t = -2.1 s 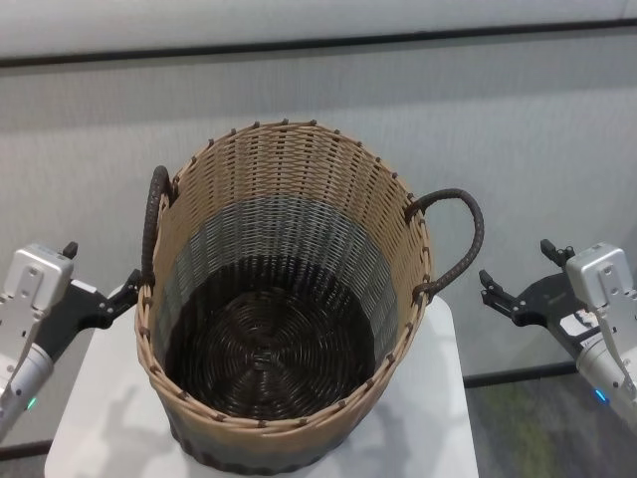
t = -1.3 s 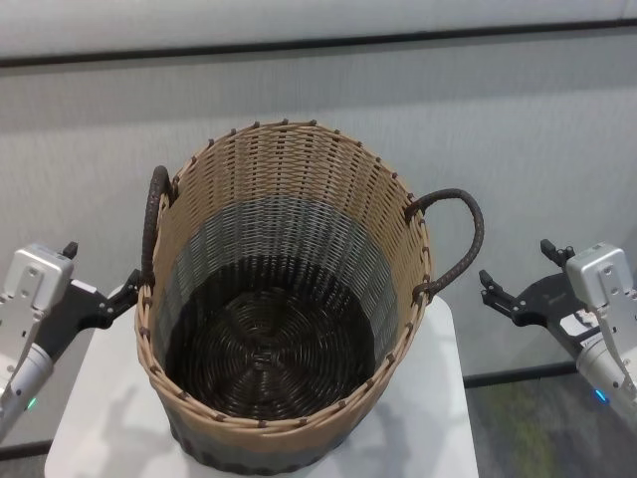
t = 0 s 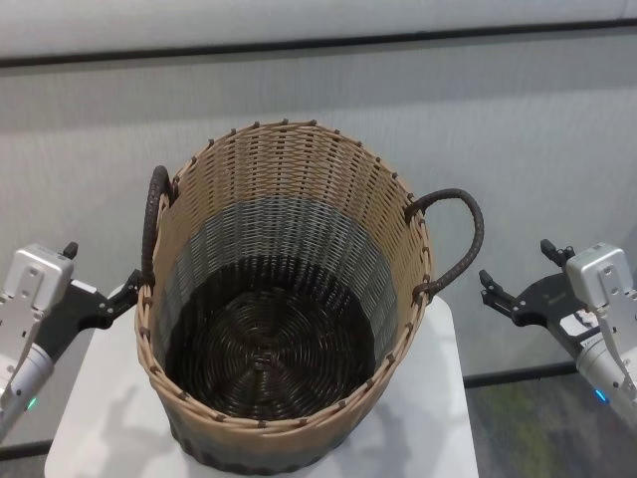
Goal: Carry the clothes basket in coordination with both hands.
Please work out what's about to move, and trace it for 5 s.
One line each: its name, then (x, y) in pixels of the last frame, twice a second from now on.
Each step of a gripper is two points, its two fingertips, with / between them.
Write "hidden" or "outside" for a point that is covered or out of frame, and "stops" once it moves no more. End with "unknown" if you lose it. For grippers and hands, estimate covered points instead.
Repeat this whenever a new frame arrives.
robot's left gripper: (79, 247)/(138, 275) (69, 245)/(128, 273) (36, 231)/(98, 259) (5, 197)/(72, 225) (17, 173)/(81, 196) (68, 171)/(120, 190) (107, 190)/(157, 214) (128, 197)/(178, 226) (123, 194)/(175, 222) (114, 193)/(168, 220) (114, 190)/(168, 219)

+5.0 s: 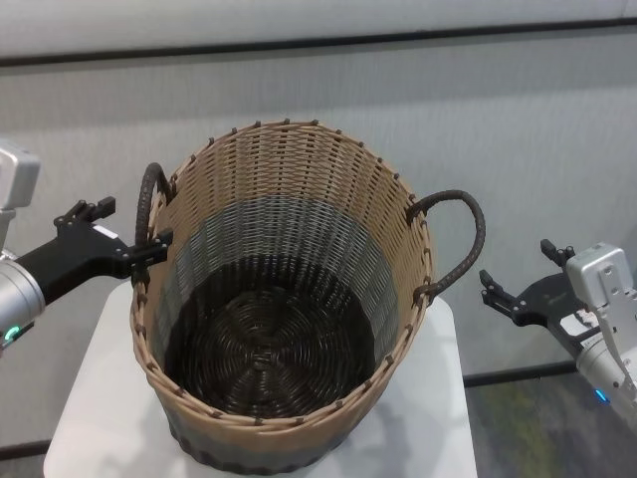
robot's right gripper: (481, 276)/(536, 248) (488, 268)/(544, 240) (521, 253)/(585, 226) (544, 241)/(615, 220) (511, 240)/(573, 223) (472, 256)/(523, 246) (445, 245)/(490, 239) (423, 230)/(466, 226) (414, 228)/(456, 224) (415, 230)/(454, 225) (421, 228)/(449, 225)

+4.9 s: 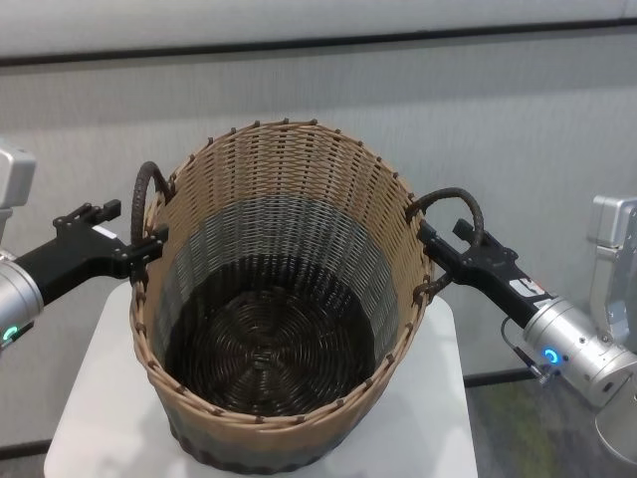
woven clothes basket: (280, 294) (276, 293) (271, 293) (270, 294) (270, 294) (268, 292) (263, 289) (259, 278) (261, 252) stops
robot's left gripper: (119, 193)/(163, 216) (128, 198)/(153, 211) (134, 204)/(143, 208) (136, 206)/(138, 207) (136, 206)/(138, 207) (136, 206)/(138, 207) (131, 196)/(132, 197) (116, 165)/(118, 166) (108, 136)/(110, 137) (112, 128)/(113, 129) (116, 130)/(118, 131)
robot's right gripper: (419, 228)/(450, 225) (428, 228)/(444, 226) (435, 229)/(441, 229) (436, 230)/(441, 229) (436, 229)/(441, 229) (435, 229)/(439, 229) (432, 224)/(436, 223) (426, 199)/(431, 196) (425, 165)/(431, 162) (427, 150)/(432, 146) (427, 149)/(433, 146)

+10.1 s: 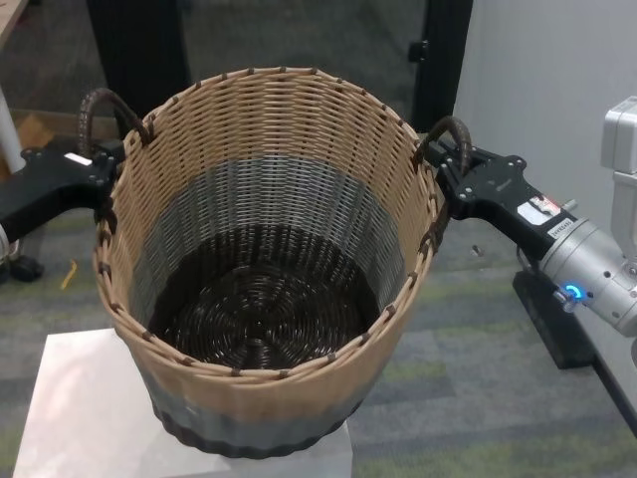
woven clothes basket: (264, 255) (240, 266) (218, 274) (196, 282) (189, 283) (184, 283) (183, 289) (182, 297) (174, 299) (174, 298) (192, 294)
robot's left gripper: (113, 131)/(115, 131) (97, 138)/(98, 139) (71, 151)/(73, 152) (68, 161)/(70, 161) (77, 167)/(79, 167) (79, 166)/(81, 167) (79, 172)/(81, 173) (75, 184)/(77, 184) (71, 188)/(72, 189) (73, 191)/(75, 192) (85, 191)/(86, 192)
robot's right gripper: (420, 152)/(426, 149) (381, 163)/(387, 159) (328, 177)/(333, 173) (292, 182)/(297, 178) (273, 185)/(278, 181) (263, 189)/(268, 184) (260, 194)/(265, 190) (258, 207)/(262, 202) (254, 215)/(258, 210) (256, 211)/(261, 207) (275, 202)/(280, 198)

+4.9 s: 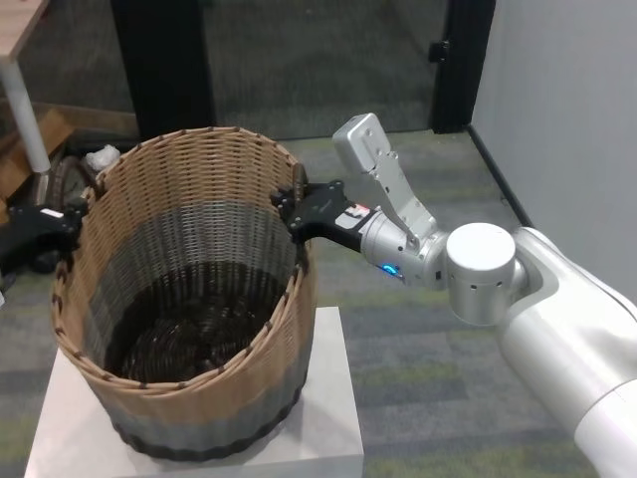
woven clothes basket: (189, 293) (201, 299) (203, 301) (202, 300) (201, 301) (204, 299) (205, 295) (205, 295) (204, 295) (210, 297) (218, 301)
robot's left gripper: (82, 192)/(84, 192) (94, 190)/(96, 191) (97, 193)/(99, 193) (95, 195)/(101, 197) (90, 191)/(110, 198) (74, 193)/(113, 205) (51, 197)/(103, 213) (46, 138)/(103, 160) (43, 84)/(103, 113) (43, 91)/(103, 119) (43, 96)/(103, 123)
robot's right gripper: (271, 203)/(275, 199) (290, 204)/(295, 200) (290, 207)/(295, 203) (287, 207)/(294, 203) (281, 210)/(297, 198) (273, 215)/(304, 192) (269, 219)/(310, 189) (268, 220)/(311, 189) (268, 220)/(311, 188) (271, 223)/(314, 196) (284, 225)/(326, 208)

